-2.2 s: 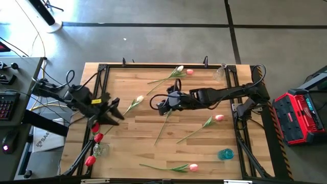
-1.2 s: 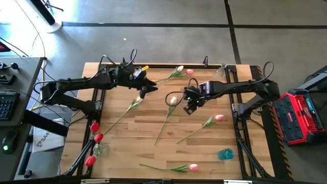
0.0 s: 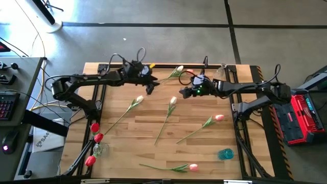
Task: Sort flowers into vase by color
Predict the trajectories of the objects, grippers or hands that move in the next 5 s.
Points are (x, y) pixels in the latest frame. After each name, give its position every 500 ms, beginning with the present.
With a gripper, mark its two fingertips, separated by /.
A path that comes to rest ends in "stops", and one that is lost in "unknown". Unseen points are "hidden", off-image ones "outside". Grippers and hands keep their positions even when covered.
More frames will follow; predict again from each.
white tulip: (169, 78) (169, 79) (169, 80) (169, 80) (173, 79) (177, 77) (184, 74) (204, 65) (224, 56) (238, 49) (241, 46)
robot's left gripper: (158, 80)/(160, 84) (158, 82)/(161, 86) (159, 83)/(162, 86) (159, 87)/(159, 87) (163, 84)/(163, 84) (167, 80)/(167, 80) (169, 86)/(169, 87) (163, 89)/(164, 91) (162, 87)/(163, 89) stops
robot's right gripper: (179, 92)/(183, 91) (180, 92)/(184, 92) (180, 93)/(184, 93) (180, 94)/(184, 95) (175, 91)/(179, 92) (176, 74)/(179, 76) (176, 76)/(176, 76) (195, 71)/(195, 71) (221, 55)/(221, 55) (237, 41)/(237, 41) (239, 45)/(239, 45)

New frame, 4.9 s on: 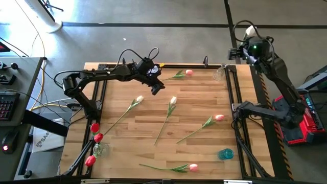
white tulip: (241, 45) (242, 46) (240, 47) (236, 49) (233, 51) (229, 54) (226, 56) stops
white tulip: (126, 112) (126, 112) (126, 112) (126, 112) (126, 112) (126, 112) (126, 112) (126, 112) (126, 112) (126, 112) (133, 110)
robot's left gripper: (164, 85)/(165, 88) (164, 85)/(165, 87) (164, 83)/(165, 85) (165, 82)/(166, 85) (164, 81)/(165, 84) (164, 82)/(165, 84) (159, 81)/(160, 83) (145, 92)/(146, 93) (133, 104)/(135, 106) (131, 108)/(132, 109) (135, 108)/(135, 108)
robot's right gripper: (239, 45)/(239, 45) (239, 45)/(239, 45) (239, 45)/(239, 45) (236, 46)/(236, 46) (231, 50)/(231, 50) (226, 56)/(229, 56) (220, 53)/(228, 55) (203, 71)/(208, 70) (193, 88)/(199, 85) (183, 94)/(189, 90) (187, 96)/(193, 92)

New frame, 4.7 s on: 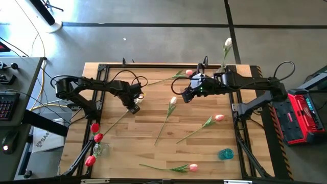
white tulip: (126, 112) (137, 108) (145, 96) (154, 84) (162, 77) (167, 77) (169, 79) (179, 74) (199, 64) (214, 58) (229, 52)
robot's left gripper: (132, 108)/(132, 108) (141, 105)/(141, 105) (156, 91)/(156, 91) (156, 81)/(156, 81) (164, 75)/(164, 75) (168, 73)/(168, 73) (173, 77)/(173, 77) stops
robot's right gripper: (181, 93)/(188, 89) (189, 97)/(196, 93) (198, 99)/(205, 95) (172, 97)/(178, 95) (169, 73)/(173, 71) (170, 67)/(173, 64) (170, 71)/(171, 70) (178, 64)/(178, 64) (207, 50)/(207, 50) (230, 42)/(230, 42) (243, 39)/(243, 39)

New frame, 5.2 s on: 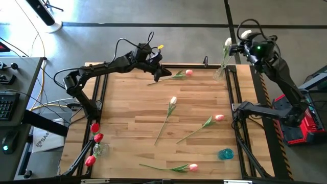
white tulip: (235, 50) (236, 49) (237, 49) (238, 51) (238, 51) (226, 60) (222, 64) stops
robot's left gripper: (171, 74)/(172, 75) (171, 74)/(172, 74) (171, 72)/(171, 73) (171, 72)/(171, 73) (168, 72)/(168, 73) (168, 72)/(168, 73) (165, 76)/(166, 77) (164, 78)/(164, 79) (163, 81)/(163, 81) (168, 96)/(168, 96) (168, 106)/(170, 109)
robot's right gripper: (240, 38)/(240, 38) (243, 35)/(243, 35) (241, 38)/(241, 38) (236, 42)/(240, 42) (232, 38)/(244, 38) (219, 51)/(230, 49) (222, 49)/(233, 51) (220, 39)/(225, 41) (193, 62)/(196, 60) (192, 89)/(192, 89) (192, 107)/(194, 105)

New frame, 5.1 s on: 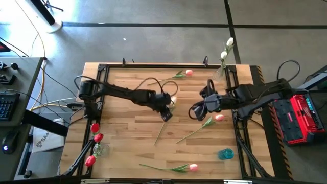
white tulip: (167, 118) (166, 116) (166, 116) (170, 111) (177, 101) (180, 98) (182, 93) (197, 76) (217, 59) (230, 52) (232, 50)
robot's left gripper: (167, 110)/(169, 113) (165, 117)/(168, 119) (165, 118)/(165, 118) (167, 114)/(167, 114) (175, 103)/(175, 103) (177, 103)/(177, 103) (177, 99)/(177, 99) (171, 80)/(172, 83) (165, 67)/(167, 69) (163, 63)/(165, 65) (162, 58)/(163, 61)
robot's right gripper: (192, 108)/(195, 105) (194, 115)/(200, 110) (195, 114)/(201, 110) (196, 118)/(202, 113) (181, 118)/(184, 113) (177, 100)/(180, 96) (178, 93)/(178, 92) (195, 75)/(195, 75) (218, 55)/(218, 55) (237, 47)/(237, 47) (234, 43)/(234, 43)

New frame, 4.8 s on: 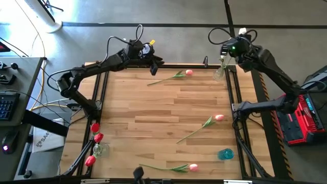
white tulip: (233, 49) (231, 51) (230, 52) (228, 54) (226, 57) (223, 60) stops
robot's left gripper: (163, 60)/(164, 62) (161, 58)/(162, 60) (160, 60)/(161, 62) (158, 63)/(160, 65) (158, 65)/(160, 68) (161, 71)/(163, 74) (165, 85)/(167, 87) (166, 95)/(167, 98) (164, 96)/(165, 100) (161, 96)/(161, 99) (161, 93)/(162, 97)
robot's right gripper: (236, 44)/(236, 44) (230, 48)/(230, 48) (227, 46)/(234, 47) (222, 41)/(232, 42) (203, 70)/(210, 69) (196, 98)/(203, 96) (194, 118)/(201, 118) (196, 126)/(203, 128) (198, 123)/(206, 126) (205, 126)/(210, 128) (204, 124)/(205, 124)

